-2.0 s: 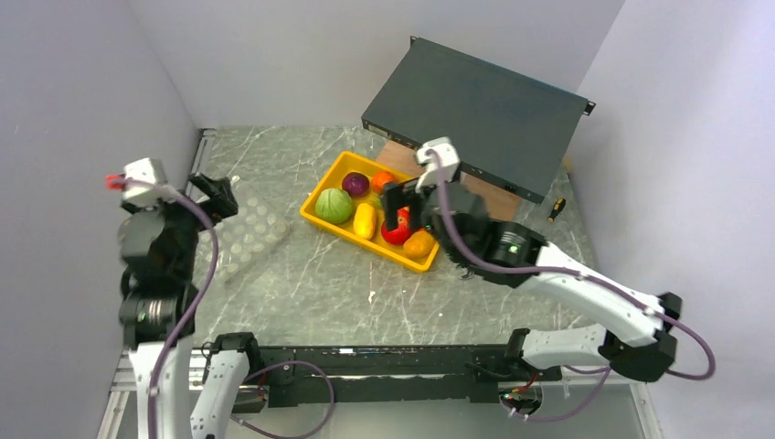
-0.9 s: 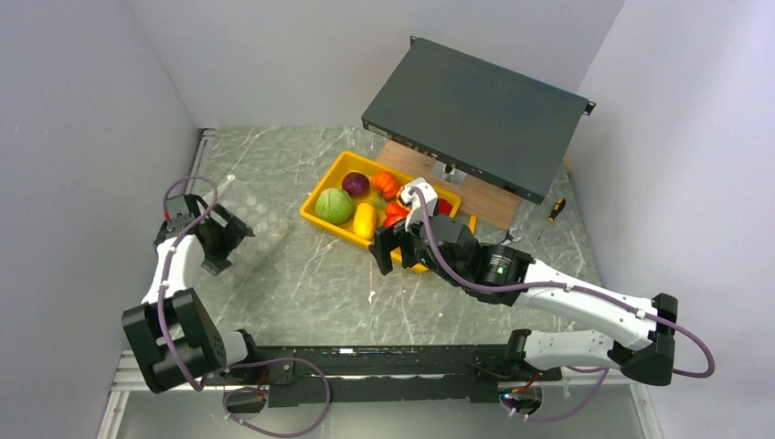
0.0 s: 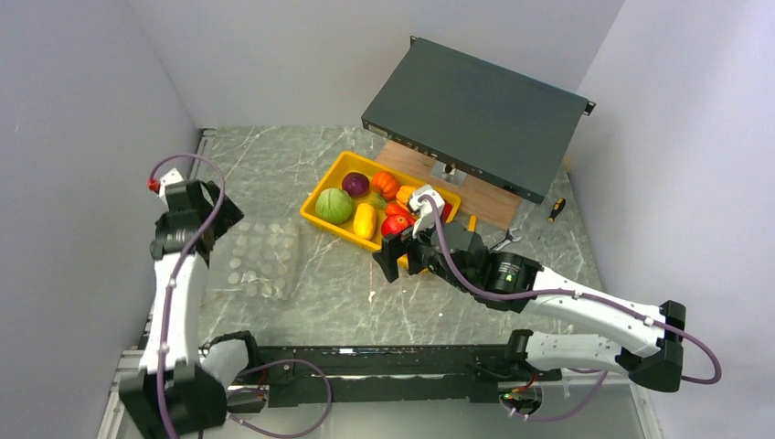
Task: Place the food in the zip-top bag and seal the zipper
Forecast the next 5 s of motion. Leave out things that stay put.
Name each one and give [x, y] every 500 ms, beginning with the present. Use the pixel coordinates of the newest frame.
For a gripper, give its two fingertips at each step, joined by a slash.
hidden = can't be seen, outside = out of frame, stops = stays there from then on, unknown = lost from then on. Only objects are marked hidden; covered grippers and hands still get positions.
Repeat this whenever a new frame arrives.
clear dotted zip-top bag: [254, 258] [254, 258] [257, 261] [264, 256] [260, 253] [255, 254] [261, 256] [283, 259] [293, 267] [285, 272] [285, 272]
robot's left gripper: [202, 237]/[232, 213] [178, 247]/[209, 229] [204, 259]/[231, 244] [226, 248]/[226, 248] [205, 230]/[205, 230] [153, 230]/[153, 230] [283, 242]/[283, 242] [311, 248]/[311, 248] [306, 260]/[324, 255] [289, 256]/[314, 253] [269, 207]/[301, 212]
robot's right gripper: [375, 252]/[408, 231] [368, 265]/[399, 241] [356, 270]/[386, 248] [347, 265]/[378, 243] [349, 268]/[380, 246] [347, 268]/[378, 247] [339, 269]/[368, 257] [329, 252]/[357, 250] [321, 248]/[346, 252] [328, 258]/[349, 261] [322, 289]/[339, 292]

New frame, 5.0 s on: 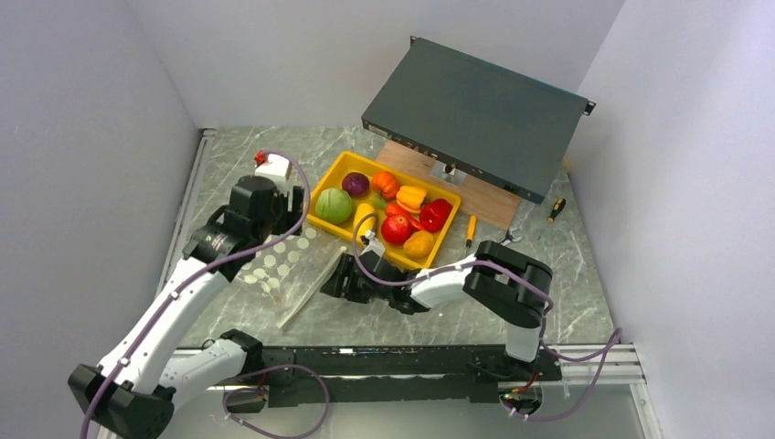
clear dotted zip-top bag: [285, 272] [285, 272] [284, 271] [277, 266] [253, 253] [260, 239] [266, 233] [266, 237] [257, 240] stops
robot's left gripper: [267, 207]/[299, 213] [258, 207]/[288, 215] [258, 205]/[289, 214] [262, 209]/[294, 220] [239, 232]/[275, 240] [262, 233]/[288, 242] [273, 235]/[289, 242] [277, 239]/[277, 239] [258, 235]/[258, 235] [263, 237]/[263, 237] [253, 235]/[262, 236]
robot's right gripper: [322, 288]/[338, 292] [315, 279]/[324, 283] [309, 272]/[317, 276] [301, 269]/[302, 269] [270, 252]/[271, 252] [278, 232]/[279, 232] [287, 224]/[287, 224] [281, 229]/[282, 230] [303, 229]/[325, 234] [275, 243]/[296, 246] [275, 251]/[275, 251]

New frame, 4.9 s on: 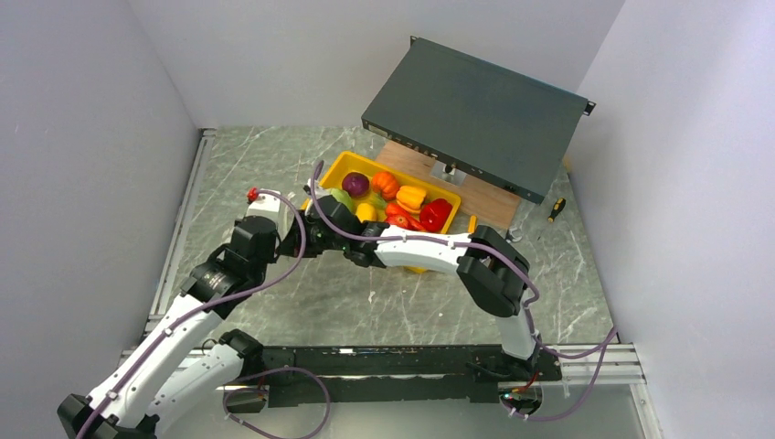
clear dotted zip-top bag: [258, 240] [256, 240] [255, 239] [242, 245] stops
yellow toy mango: [364, 221] [364, 221] [364, 221] [364, 221] [364, 221] [364, 221] [364, 221] [366, 223] [336, 232] [296, 245] [279, 251]
robot's left gripper: [258, 236]/[261, 236] [237, 235]/[264, 237] [241, 236]/[266, 238] [220, 236]/[220, 236] [228, 237]/[228, 237] [234, 238]/[234, 238] [236, 238]/[236, 238] [236, 238]/[236, 238] [241, 240]/[241, 240] [253, 240]/[253, 240] [245, 238]/[245, 238]
robot's right gripper: [277, 251]/[278, 251] [273, 255]/[273, 255] [273, 255]/[273, 255] [270, 254]/[270, 254] [285, 254]/[313, 242] [352, 214]/[383, 205] [360, 213]/[384, 206] [356, 222]/[378, 218] [358, 209]/[378, 205] [290, 230]/[305, 224] [260, 250]/[276, 253]

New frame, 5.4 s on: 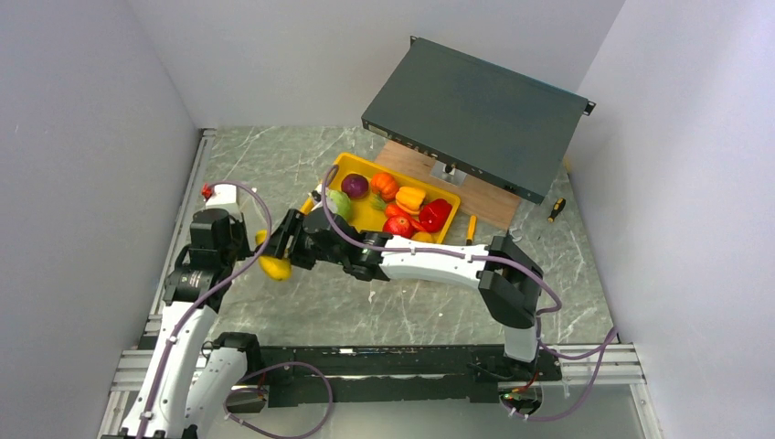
clear dotted zip-top bag: [240, 249] [242, 249] [245, 249] [247, 249] [248, 249] [247, 249] [244, 249] [247, 249] [250, 249] [252, 250] [257, 251]
yellow toy mango: [272, 255] [284, 249] [294, 242] [286, 240] [278, 238] [280, 238] [303, 244] [290, 237] [283, 240] [281, 246] [273, 262]
robot's left gripper: [241, 236]/[241, 236] [255, 237]/[255, 237] [256, 237]/[256, 237] [255, 236]/[255, 236] [257, 236]/[257, 236] [257, 236]/[257, 236] [248, 235]/[248, 235] [255, 235]/[255, 235] stops
robot's right gripper: [261, 248]/[279, 255] [285, 238]/[304, 243] [280, 239]/[300, 237] [266, 238]/[285, 239] [266, 233]/[285, 235] [267, 232]/[286, 236] [295, 243]/[315, 242] [283, 234]/[300, 232] [268, 238]/[283, 246] stops

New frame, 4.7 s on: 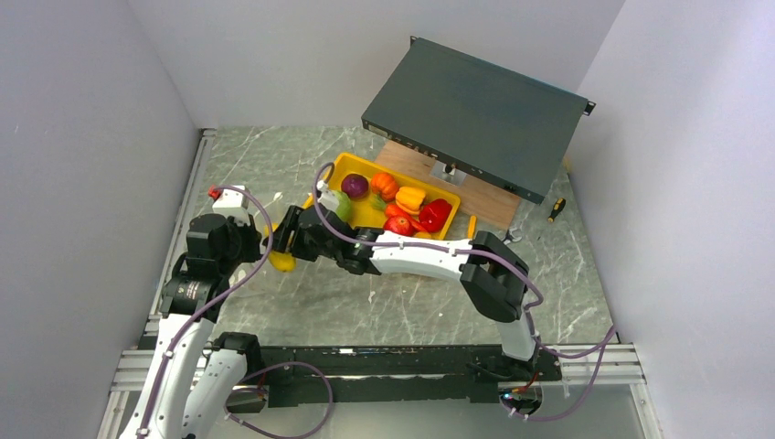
yellow toy mango: [280, 247] [268, 264] [254, 263] [249, 259] [255, 261] stops
red toy tomato: [397, 230] [397, 230] [397, 230] [397, 230] [397, 230] [397, 230] [397, 230] hidden hidden hidden [293, 220]
robot's left gripper: [260, 234]/[260, 234] [262, 234]/[262, 234] [256, 233]/[256, 233] [249, 233]/[249, 233] [241, 241]/[241, 241] [244, 237]/[244, 237] [245, 237]/[245, 237] [247, 237]/[247, 237] stops
robot's right gripper: [268, 242]/[286, 247] [261, 236]/[286, 240] [277, 238]/[306, 232] [276, 259]/[298, 254] [283, 251]/[285, 250] [313, 245]/[341, 231] [390, 221]/[424, 212] [386, 233]/[417, 222] [386, 235]/[412, 225] [338, 218]/[367, 208] [267, 236]/[281, 228]

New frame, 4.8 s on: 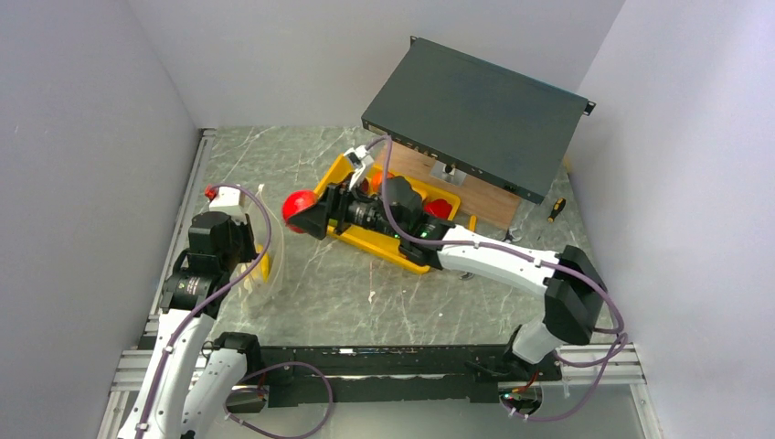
red toy tomato: [300, 211] [278, 240] [274, 243] [277, 254] [270, 270] [268, 274] [266, 272] [259, 274] [263, 281] stops
robot's left gripper: [252, 236]/[252, 236] [252, 237]/[252, 237] [253, 236]/[253, 236] [253, 235]/[253, 235] [253, 235]/[253, 235] [252, 235]/[252, 235] [248, 235]/[248, 235] [223, 237]/[223, 237] [219, 244]/[219, 244] [228, 241]/[228, 241] [230, 240]/[230, 240]
robot's right gripper: [289, 220]/[307, 209] [263, 247]/[280, 245] [260, 250]/[287, 241] [254, 242]/[286, 229] [268, 249]/[299, 236] [284, 247]/[301, 242] [286, 260]/[290, 259] [281, 237]/[281, 236] [282, 237]/[283, 237] [280, 245]/[295, 235] [312, 223]/[343, 205]

